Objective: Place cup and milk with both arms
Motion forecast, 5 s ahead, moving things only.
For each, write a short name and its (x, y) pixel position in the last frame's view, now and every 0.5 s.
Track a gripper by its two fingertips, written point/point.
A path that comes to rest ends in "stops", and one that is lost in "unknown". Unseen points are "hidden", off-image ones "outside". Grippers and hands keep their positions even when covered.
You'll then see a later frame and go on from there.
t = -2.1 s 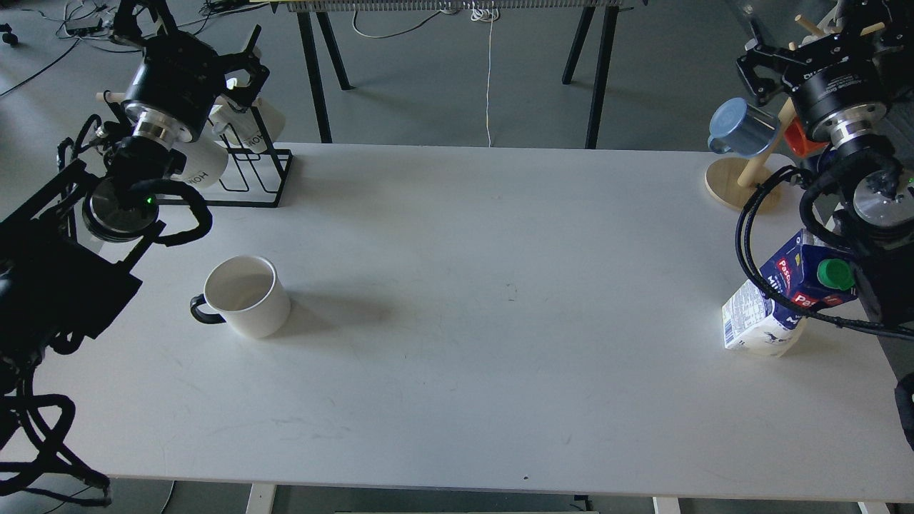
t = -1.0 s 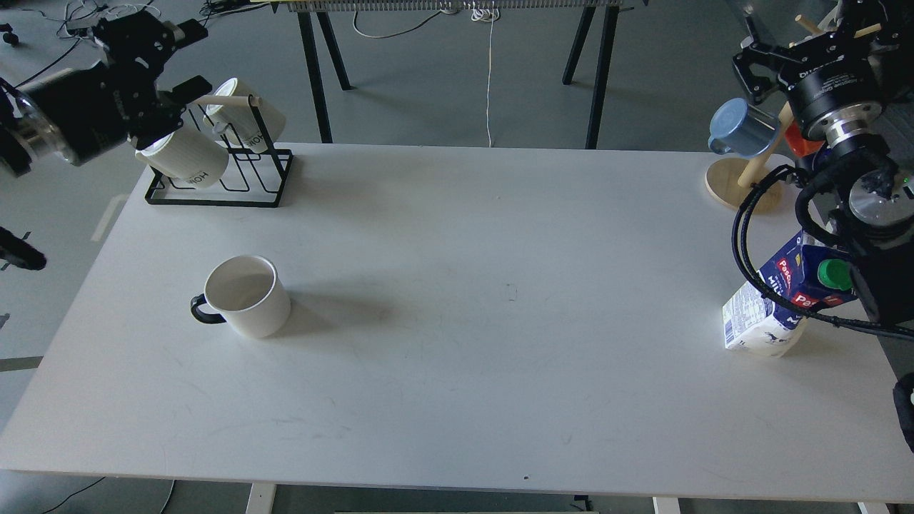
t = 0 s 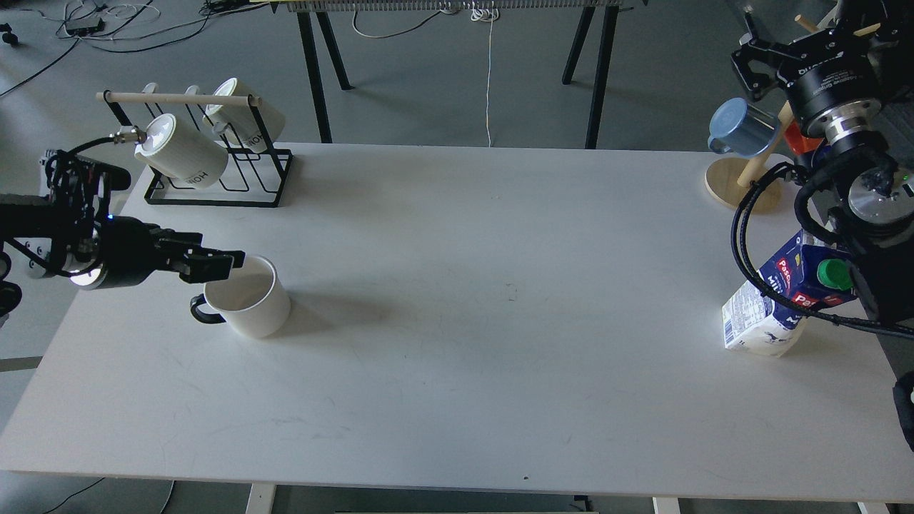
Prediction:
white mug with black handle: (246, 297) (246, 297) (251, 299) (299, 293) (415, 304) (502, 335) (479, 331) (468, 323) stops
robot's left gripper: (235, 253)/(194, 241) (235, 281)/(196, 269) (237, 283)/(229, 280) (261, 258)/(260, 257) (413, 279)/(412, 278) (494, 311)/(492, 307) (473, 319)/(442, 277) (454, 223)/(411, 215) (370, 27)/(377, 94) outside/(258, 39) outside/(233, 41)
robot's right gripper: outside/(738, 25) outside/(736, 23) outside/(736, 25) outside/(736, 15) outside outside outside outside outside/(837, 73) outside/(866, 213) outside

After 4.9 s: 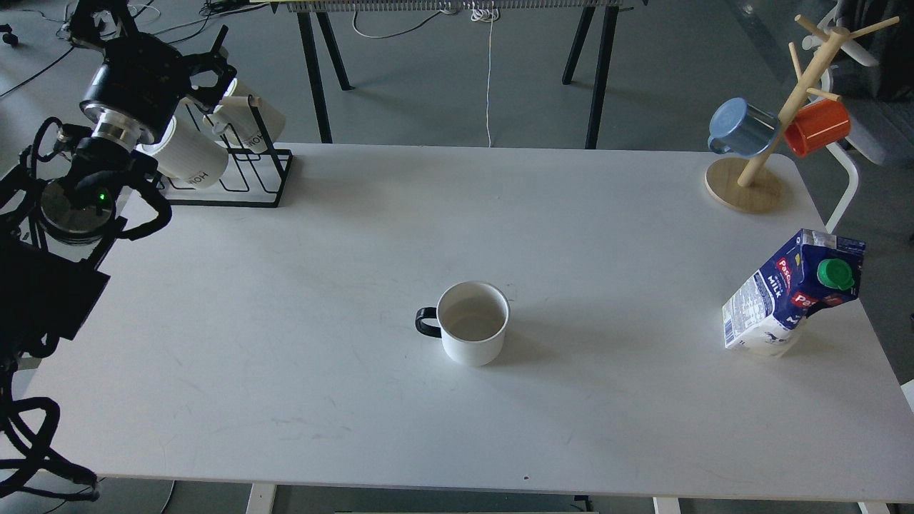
blue and white milk carton with green cap: (790, 294) (790, 294) (790, 294) (790, 294) (790, 294) (782, 289) (761, 277) (633, 281) (560, 299) (553, 301) (563, 299)
robot's left gripper: outside/(232, 40) outside/(233, 46) (152, 3)/(226, 52) (148, 7)/(221, 56) (139, 9)/(213, 57) (132, 12)/(205, 63) (131, 10)/(204, 61) (120, 12)/(194, 63) (121, 18)/(193, 71) stops
robot's right gripper: outside outside/(870, 358) (810, 351)/(737, 366) (816, 327)/(742, 340) (806, 309)/(737, 313) (808, 299)/(755, 300) (773, 291)/(758, 291) (637, 287)/(624, 290) (551, 314)/(537, 319) (560, 316)/(520, 331) (577, 311)/(515, 334)

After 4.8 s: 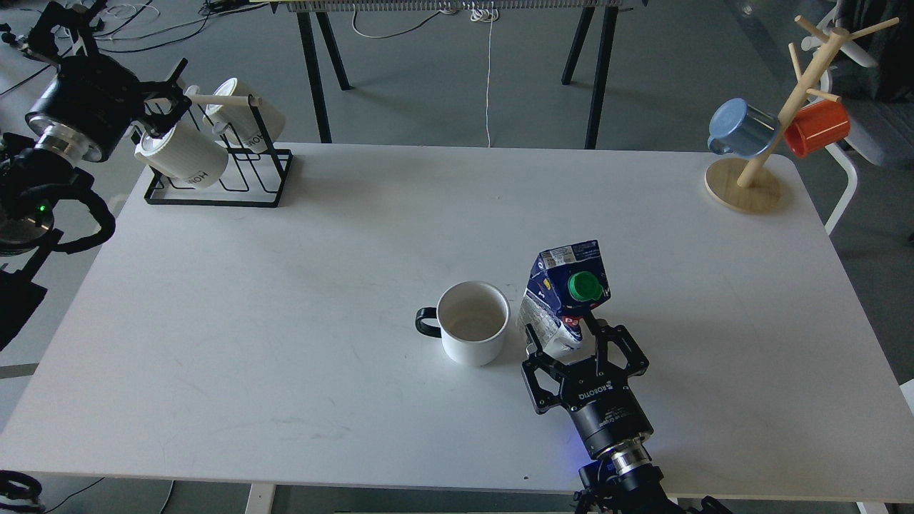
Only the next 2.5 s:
robot's left gripper: (119, 20)/(190, 73) (118, 20)/(190, 73) (104, 10)/(178, 65) (109, 10)/(185, 62) (116, 27)/(192, 71) (136, 34)/(212, 74)
robot's right gripper: (576, 316)/(517, 338) (578, 316)/(514, 337) (682, 344)/(614, 371) (913, 228)/(814, 249) outside/(840, 101) outside/(809, 21)

